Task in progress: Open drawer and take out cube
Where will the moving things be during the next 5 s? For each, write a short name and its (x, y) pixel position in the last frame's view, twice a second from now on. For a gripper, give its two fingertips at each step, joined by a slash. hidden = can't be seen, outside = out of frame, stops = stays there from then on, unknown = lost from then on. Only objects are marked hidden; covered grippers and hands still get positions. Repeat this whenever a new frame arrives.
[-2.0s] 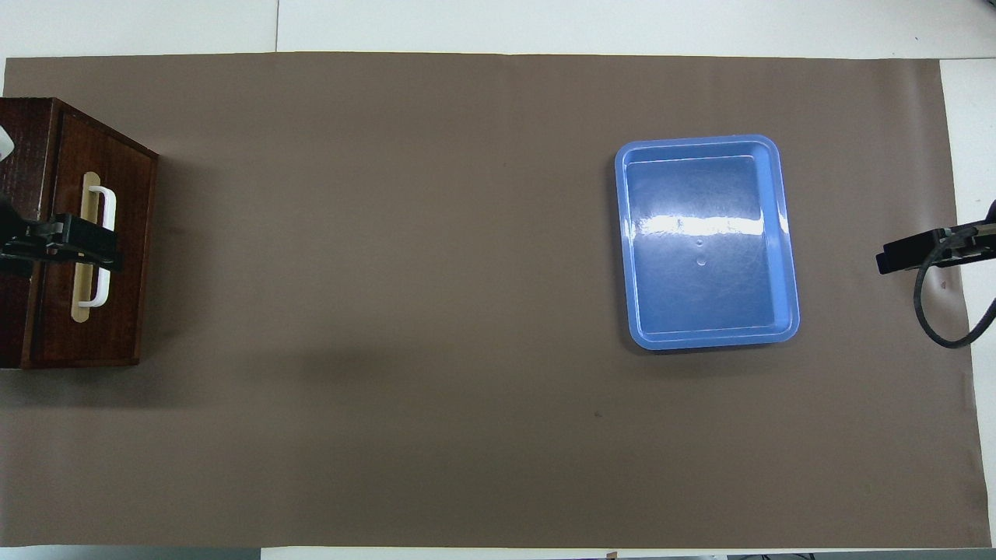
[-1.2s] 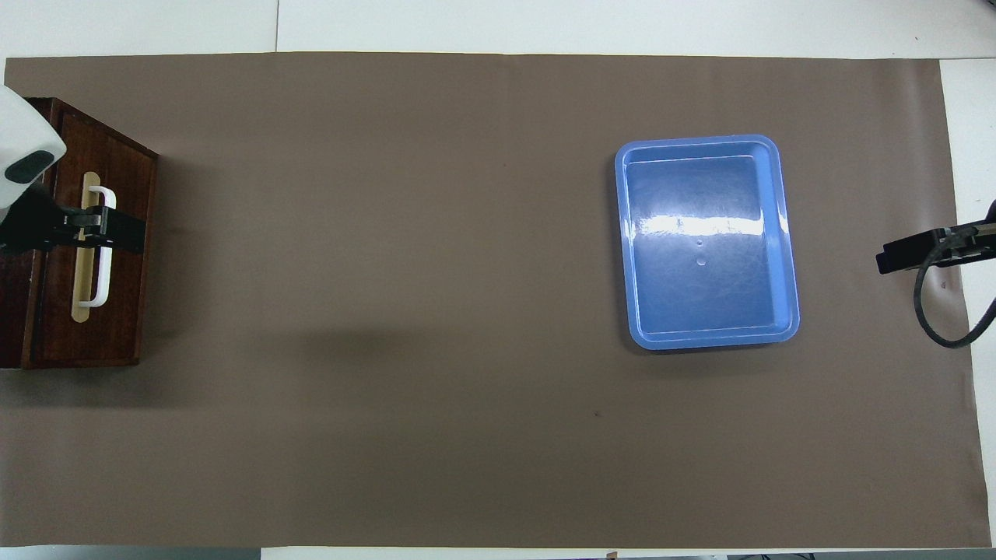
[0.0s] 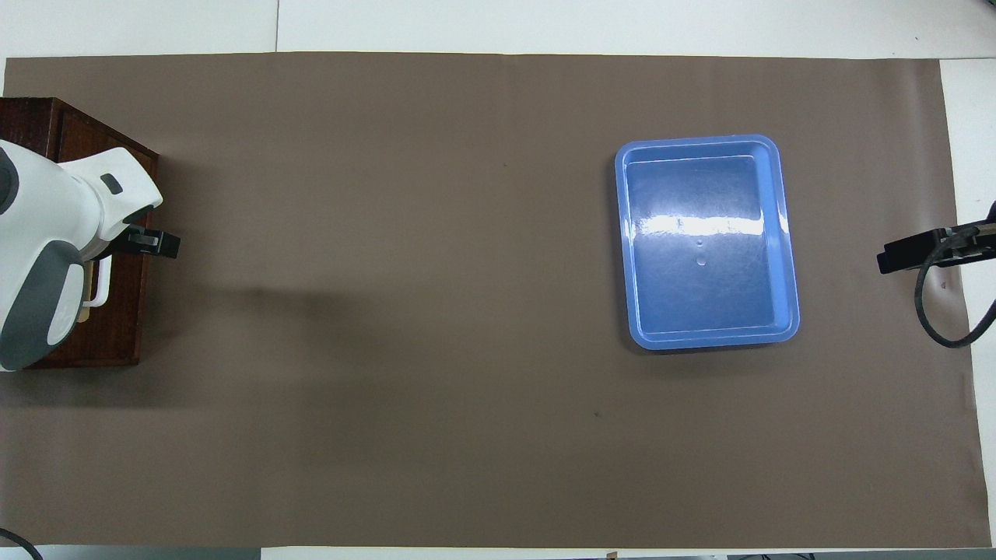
wooden drawer with white handle: (59, 238) (59, 238) (59, 238) (59, 238) (59, 238) (60, 238) (79, 238) (114, 240) stops
robot's left gripper: (157, 248)/(83, 232) (155, 252)/(83, 238) (198, 244)/(128, 234) (214, 244)/(144, 233) (149, 238)/(75, 226) (177, 245)/(108, 237) (243, 238)/(178, 234) (273, 242)/(209, 239) (269, 237)/(203, 237) (251, 219)/(180, 233) (142, 208)/(80, 256)

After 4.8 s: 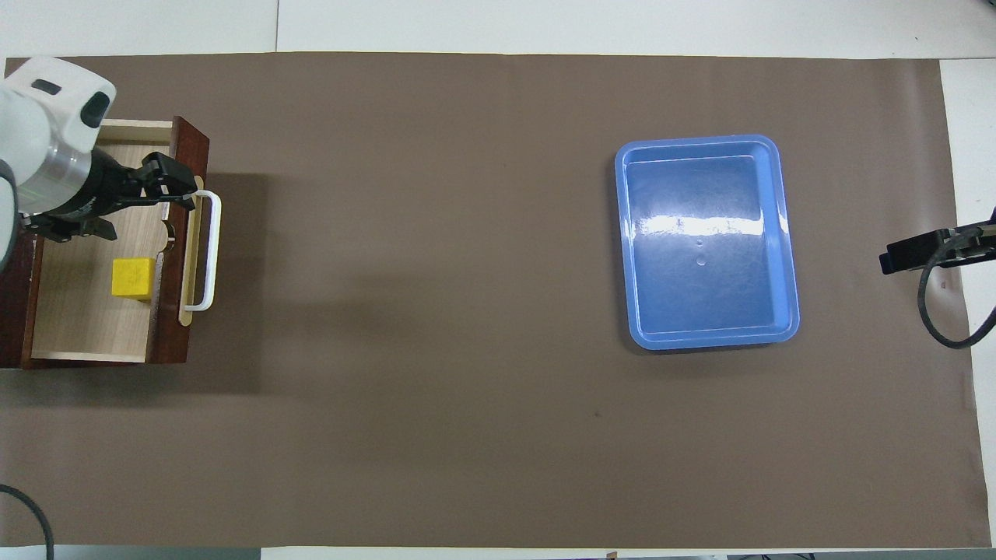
yellow cube: (134, 278) (134, 278) (133, 281) (131, 287) (134, 287) (137, 272) (137, 272) (137, 272) (130, 267) (126, 240) (240, 243)
robot's left gripper: (172, 202)/(100, 234) (102, 196)/(65, 260) (97, 216)/(94, 282) (100, 246)/(99, 310) (101, 244)/(100, 309) (86, 233)/(86, 300) (122, 241)/(125, 305) (125, 247)/(129, 310) (131, 259)/(134, 295) (72, 220)/(75, 263) (213, 218)/(220, 259)
robot's right gripper: (969, 253)/(889, 263) (969, 253)/(889, 263) (971, 255)/(890, 265) (972, 263)/(892, 272) (976, 266)/(896, 274) (970, 270)/(889, 271) (967, 271)/(885, 270) (967, 272)/(885, 271) (967, 272)/(885, 272) (966, 273)/(884, 272) (896, 287)/(816, 267)

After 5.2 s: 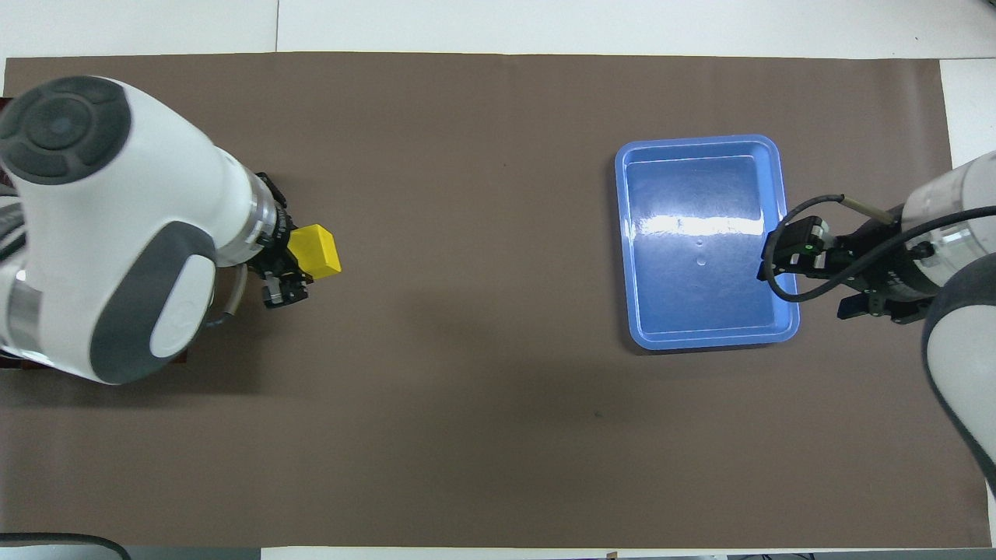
yellow cube: (311, 252) (368, 264) (392, 272) (400, 277) (411, 277) stops
robot's left gripper: (296, 237)/(306, 277) (362, 255)/(377, 292) (372, 259)/(386, 297) (378, 265)/(392, 302) (385, 266)/(399, 304) (405, 258)/(416, 297) (404, 260)/(415, 298) (403, 260)/(414, 299) stops
robot's right gripper: (833, 309)/(759, 272) (683, 368)/(632, 301) (574, 364)/(543, 293) (516, 338)/(488, 271) (473, 292)/(450, 229) (444, 299)/(421, 237) (447, 296)/(424, 234) (442, 304)/(418, 243) (436, 311)/(411, 250) (435, 309)/(412, 252) (428, 296)/(413, 258)

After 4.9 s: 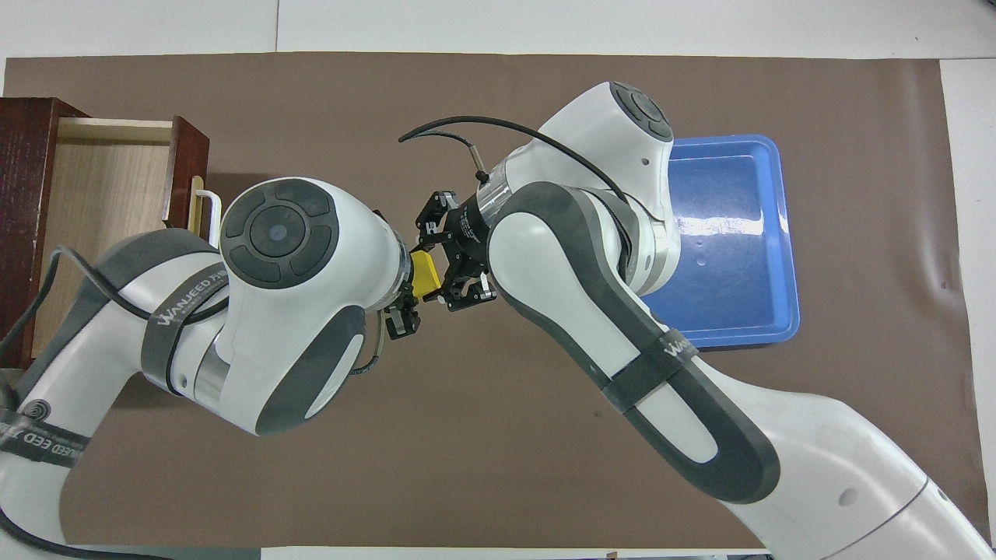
wooden drawer with white handle: (118, 240) (118, 240) (118, 240) (118, 240) (116, 240) (79, 239) (58, 238) stops
yellow cube: (417, 274) (416, 275) (419, 272) (488, 219) (570, 198) (655, 241) (702, 263) (706, 263) (711, 263) stops
robot's left gripper: (396, 261)/(408, 299) (393, 256)/(407, 301) (316, 226)/(334, 294) (233, 224)/(235, 289) (184, 209)/(179, 273) (101, 202)/(93, 266) (82, 207)/(70, 270) (107, 211)/(75, 277) (105, 253)/(32, 304) (117, 274)/(33, 304) (122, 272)/(36, 296)
robot's right gripper: (428, 296)/(413, 258) (428, 297)/(413, 259) (430, 294)/(416, 257) (515, 236)/(505, 196) (616, 230)/(607, 192) (698, 274)/(687, 240) (705, 281)/(695, 249) (708, 270)/(700, 238) (713, 279)/(705, 249) (723, 292)/(707, 245) (727, 277)/(708, 223)

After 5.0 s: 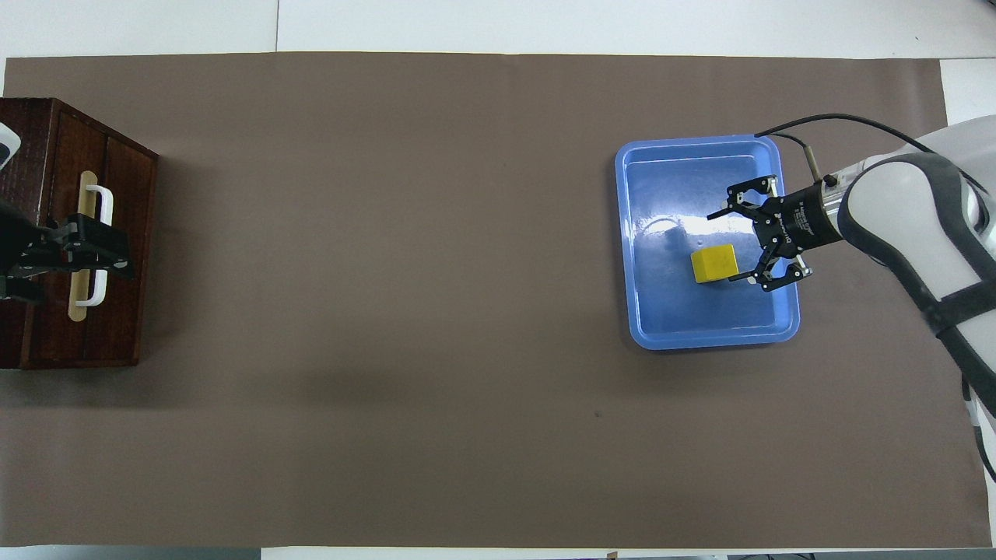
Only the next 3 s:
robot's left gripper: (122, 271)/(37, 295) (122, 276)/(36, 298) (105, 283)/(18, 298) stops
robot's right gripper: (729, 275)/(710, 219) (810, 283)/(773, 220) (903, 305)/(832, 265) (989, 266)/(902, 270) outside/(922, 246) (983, 232)/(899, 244) (981, 258)/(898, 267)

